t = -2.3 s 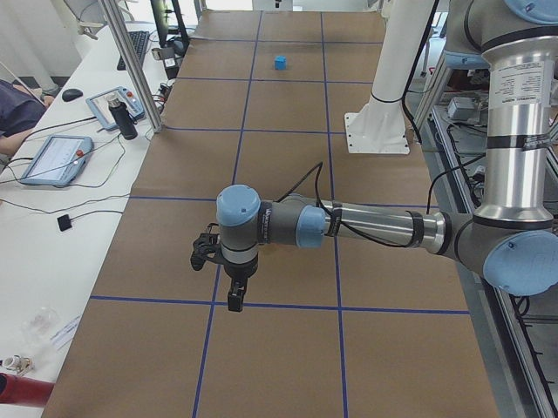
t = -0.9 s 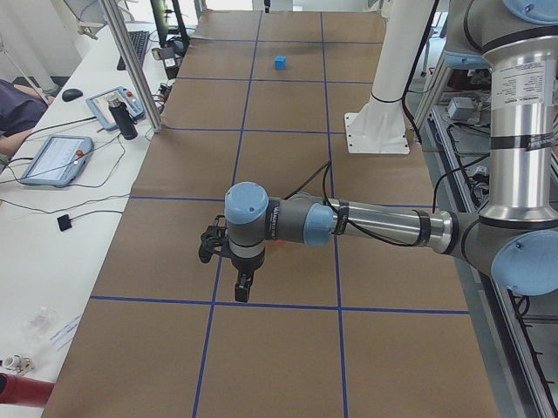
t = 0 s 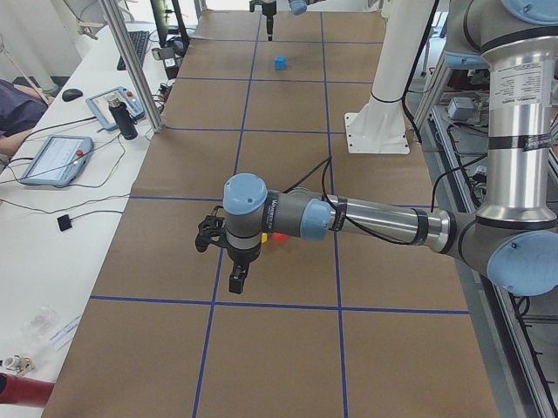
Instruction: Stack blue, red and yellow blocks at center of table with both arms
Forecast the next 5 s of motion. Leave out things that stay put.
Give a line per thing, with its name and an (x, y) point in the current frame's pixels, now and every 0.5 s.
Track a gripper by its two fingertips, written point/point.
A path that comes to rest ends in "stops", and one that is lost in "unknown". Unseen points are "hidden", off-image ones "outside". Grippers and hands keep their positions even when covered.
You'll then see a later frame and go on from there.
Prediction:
blue block: (280, 63) (280, 63) (280, 63) (279, 63) (278, 63) (268, 67) (255, 81) (257, 105) (259, 120) (260, 126) hidden
robot's right gripper: (271, 45)/(272, 38) (275, 58)/(277, 50) (277, 62)/(279, 54) (279, 65)/(281, 57) (280, 67)/(281, 62) (272, 63)/(272, 59) (250, 84)/(251, 79) (252, 112)/(252, 105) (259, 125)/(259, 118) (260, 130)/(261, 123) (258, 131)/(260, 119)

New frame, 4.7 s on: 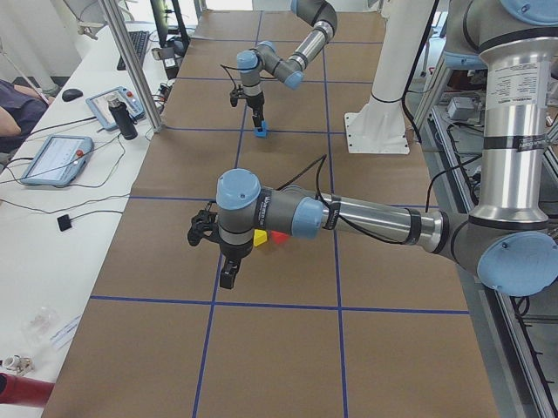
red block: (279, 233) (279, 233) (279, 233) (279, 233) (279, 233) (279, 233) (279, 233) (279, 232) (276, 180) (272, 134) (266, 123)
robot's left gripper: (229, 285)/(240, 256) (226, 278)/(237, 250) (242, 232)/(243, 208) (268, 226)/(262, 204) (280, 225)/(273, 205) (285, 236)/(278, 217) (283, 242)/(276, 223) (281, 237)/(278, 226) (281, 197)/(278, 187) (274, 137)/(273, 129) (263, 116)/(264, 109)
robot's right gripper: (260, 132)/(261, 123) (254, 126)/(256, 114) (242, 95)/(244, 84) (239, 67)/(238, 57) (244, 52)/(242, 43) stops

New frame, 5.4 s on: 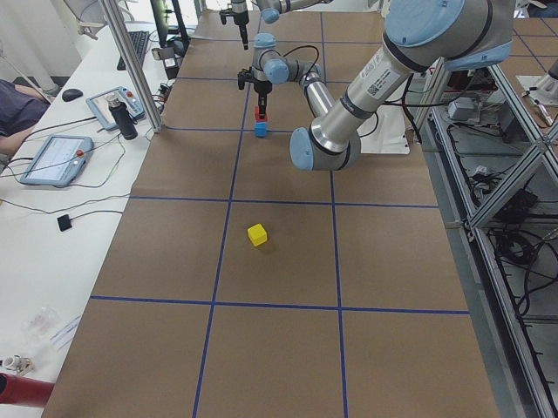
robot's left gripper: (261, 121)/(262, 114) (260, 122)/(262, 115) (260, 124)/(262, 117) (260, 124)/(262, 117) (259, 123)/(261, 116) (258, 124)/(261, 116) (256, 123)/(259, 110) (247, 124)/(250, 110) (250, 168)/(251, 152) (258, 218)/(257, 199) (258, 235)/(254, 215)

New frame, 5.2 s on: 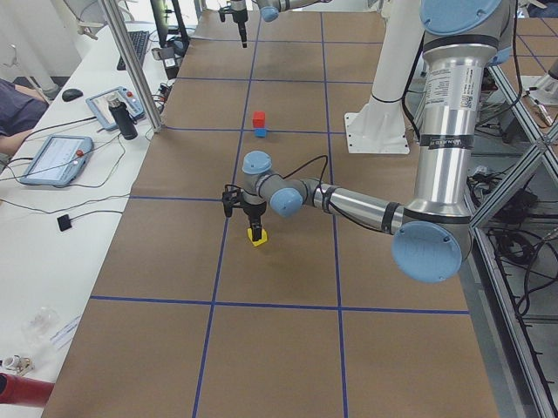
yellow block: (257, 234) (257, 234) (257, 234) (256, 227) (255, 209) (251, 161) (247, 114) (252, 107) (258, 108) stops
robot's left gripper: (255, 240)/(251, 221) (254, 243)/(250, 224) (258, 247)/(254, 228) (258, 244)/(256, 231) (256, 222)/(254, 211) (247, 154)/(247, 145) (246, 113)/(248, 106) (255, 113)/(257, 106) (258, 115)/(261, 108) stops

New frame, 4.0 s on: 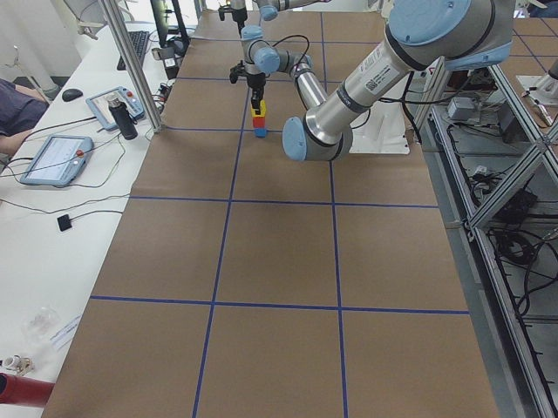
robot's left gripper: (258, 115)/(261, 108) (259, 116)/(261, 110) (260, 117)/(262, 110) (259, 117)/(263, 105) (248, 110)/(252, 97) (234, 137)/(241, 122) (221, 213)/(233, 193) (223, 286)/(237, 258) (223, 313)/(237, 283) (219, 305)/(230, 275) (218, 301)/(229, 271)
robot's right gripper: (245, 47)/(244, 39) (245, 47)/(244, 39) (245, 47)/(244, 39) (245, 47)/(244, 39) (244, 46)/(243, 37) (242, 44)/(240, 35) (240, 28)/(240, 20) (250, 16)/(252, 9) (254, 14)/(257, 8) (258, 14)/(261, 8) (263, 9)/(266, 3)

